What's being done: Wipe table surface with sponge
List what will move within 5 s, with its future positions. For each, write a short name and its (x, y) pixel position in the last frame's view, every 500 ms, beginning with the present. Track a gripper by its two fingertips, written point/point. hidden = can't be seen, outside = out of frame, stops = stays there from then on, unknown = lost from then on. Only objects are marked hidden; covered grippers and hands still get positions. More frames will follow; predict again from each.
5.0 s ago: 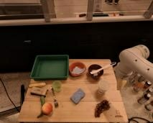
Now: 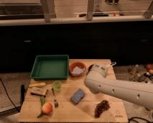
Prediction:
robot's right gripper: (95, 94)/(91, 89) (94, 97)/(88, 90) (93, 100)/(86, 92) (94, 104)/(82, 90) (93, 105)/(81, 91) (92, 105)/(80, 91) (90, 104)/(78, 90) (89, 103)/(77, 90) stops

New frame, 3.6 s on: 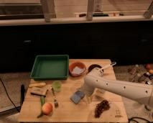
robot's right gripper: (89, 103)/(77, 91) (88, 103)/(77, 91) (88, 103)/(77, 92) (89, 103)/(78, 92) (89, 103)/(78, 92) (90, 103)/(79, 92) (91, 104)/(79, 92) (92, 104)/(79, 92) (90, 103)/(78, 92) (87, 103)/(75, 92) (85, 103)/(75, 92)

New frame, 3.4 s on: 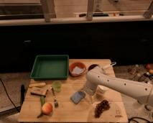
blue sponge: (78, 96) (78, 96) (78, 96) (78, 96) (78, 98) (79, 97) (79, 95) (77, 93) (73, 93) (78, 97) (80, 92)
robot's right gripper: (92, 104)/(79, 92) (91, 103)/(78, 92) (88, 103)/(76, 92) (86, 103)/(75, 92) (82, 99)/(78, 95) (80, 96)/(80, 95) (81, 94)/(80, 93) (80, 90)/(79, 90) (73, 92)/(73, 92) (78, 96)/(78, 96) (81, 90)/(80, 89)

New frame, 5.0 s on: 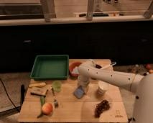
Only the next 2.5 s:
blue sponge: (80, 92) (75, 91) (71, 98) (80, 98) (80, 91) (73, 92)
robot's right gripper: (81, 90)/(80, 89) (75, 90)/(74, 89) (72, 96)/(71, 96) (82, 96)/(81, 96) (81, 90)/(80, 89) (73, 91)/(73, 91)

